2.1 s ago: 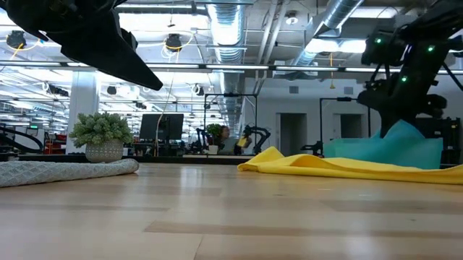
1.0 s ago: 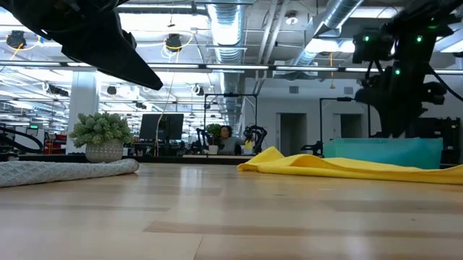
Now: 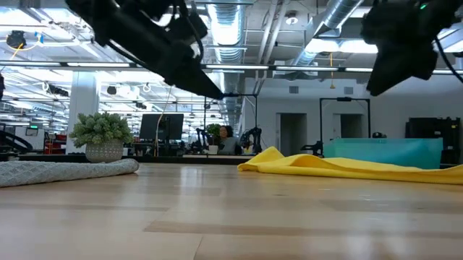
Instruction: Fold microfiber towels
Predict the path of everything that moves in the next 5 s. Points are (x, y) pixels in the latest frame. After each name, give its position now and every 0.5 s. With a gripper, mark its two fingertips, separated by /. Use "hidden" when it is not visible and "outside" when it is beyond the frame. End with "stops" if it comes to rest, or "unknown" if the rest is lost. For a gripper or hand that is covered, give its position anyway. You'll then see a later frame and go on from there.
yellow microfiber towel: (347, 167) (347, 167) (347, 167) (344, 166) (330, 163) (315, 159) (304, 157) (304, 157) (303, 158) (302, 158) (293, 139)
robot's left gripper: (223, 97)/(224, 98) (241, 127)/(242, 129) (246, 162)/(248, 166) (240, 177)/(240, 177) (222, 130)/(222, 130) (209, 119)/(209, 119) stops
robot's right gripper: (367, 92)/(371, 96) (370, 73)/(372, 80) (375, 76)/(376, 83) (378, 71)/(379, 79) (398, 117)/(395, 118) (437, 149)/(425, 144) (450, 166)/(427, 155) (451, 186)/(431, 173) (440, 170)/(439, 169) (445, 172)/(422, 159) (444, 165)/(434, 160)

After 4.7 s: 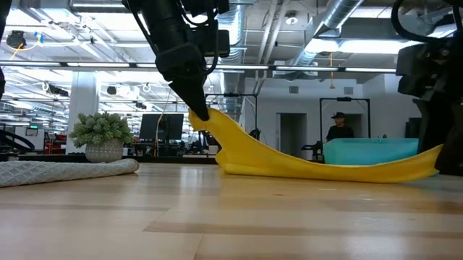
yellow microfiber towel: (302, 158) (288, 129) (274, 99) (258, 84) (255, 94) (262, 113) (271, 132) (273, 102) (255, 86) (253, 97) (253, 110)
robot's left gripper: (206, 120)/(206, 120) (206, 120)/(206, 120) (189, 40)/(189, 40) (172, 13)/(172, 13) (155, 49)/(155, 49) (70, 78)/(70, 77) (71, 115)/(71, 115) (113, 20)/(113, 20) (150, 0)/(151, 0) (154, 24)/(154, 23) (100, 25)/(99, 25)
robot's right gripper: (444, 171)/(422, 160) (443, 164)/(442, 163) (390, 41)/(390, 41) (346, 14)/(346, 14) (351, 26)/(351, 26) outside outside (406, 50)/(406, 50) (360, 15)/(360, 15) (352, 15)/(352, 15) (449, 36)/(449, 36)

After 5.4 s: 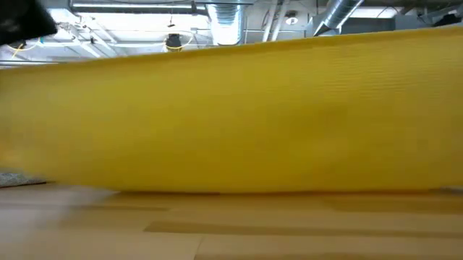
yellow microfiber towel: (253, 121) (266, 133) (279, 144) (286, 142) (268, 85) (251, 72) (265, 60) (294, 69) (324, 84) (354, 100) (356, 98)
robot's left gripper: outside (47, 100)/(46, 100) (112, 115)/(112, 115) (124, 87)/(123, 87) outside outside (178, 1)/(178, 1) (167, 12)/(167, 12) (186, 43)/(186, 43) (193, 109)/(191, 106) (268, 64)/(270, 56)
robot's right gripper: outside outside (422, 130)/(422, 130) (412, 122)/(412, 122) outside outside (354, 2)/(354, 2) outside outside outside outside

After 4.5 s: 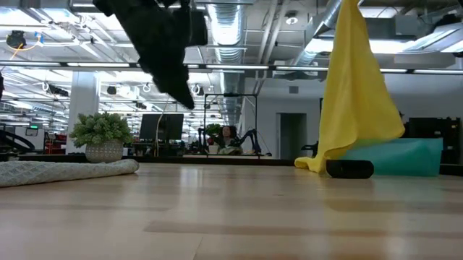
robot's left gripper: (193, 109)/(191, 106) (268, 64)/(270, 56) (310, 146)/(317, 149) (321, 153)/(332, 157) (322, 151)/(333, 154) (324, 151)/(336, 154) (335, 155)/(348, 159) (329, 152)/(342, 157) (327, 152)/(342, 156) (326, 148)/(341, 153) (347, 157)/(364, 163)

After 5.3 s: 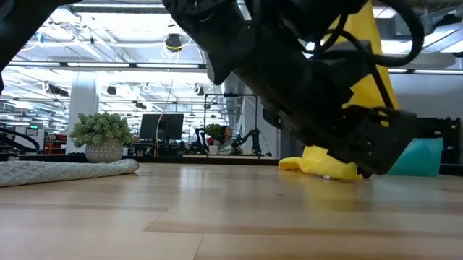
yellow microfiber towel: (349, 98) (354, 98) (317, 91) (280, 85) (242, 78) (203, 87) (188, 109) (197, 108) (205, 108) (214, 107) (214, 103)
robot's left gripper: (347, 152)/(365, 161) (339, 168)/(356, 177) (303, 162)/(303, 162) (100, 20)/(100, 20) (95, 14)/(95, 14) (112, 33)/(112, 33) (106, 59)/(106, 59) (74, 91)/(74, 91) (25, 103)/(25, 103) (117, 48)/(117, 48) (130, 48)/(130, 48)
robot's right gripper: outside outside outside outside outside (290, 24)/(290, 24) (272, 60)/(272, 60) (301, 81)/(301, 81) (342, 60)/(342, 60) (292, 53)/(292, 53) (270, 60)/(270, 60)

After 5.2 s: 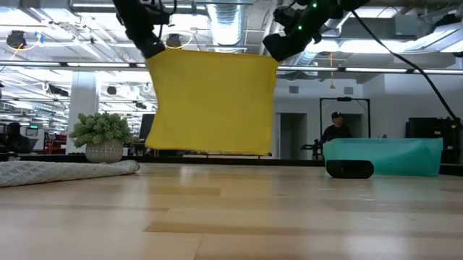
yellow microfiber towel: (213, 102) (214, 114) (205, 129) (198, 136) (202, 139) (205, 144) (207, 150) (210, 155) (216, 159) (222, 163) (224, 164)
robot's left gripper: (150, 55)/(150, 55) (146, 82)/(146, 82) (110, 109)/(110, 109) (66, 128)/(66, 128) (96, 115)/(96, 115) (110, 122)/(110, 122) (119, 132)/(119, 132) (126, 138)/(126, 138) (129, 152)/(130, 152) (130, 147)/(136, 152) (139, 120)/(147, 122)
robot's right gripper: (277, 60)/(277, 60) (278, 70)/(278, 70) (277, 93)/(277, 93) (303, 95)/(303, 95) (312, 106)/(312, 106) (307, 120)/(307, 120) (308, 130)/(308, 130) (308, 147)/(308, 147) (307, 143)/(308, 143) (309, 145)/(310, 144) (306, 140)/(313, 136)

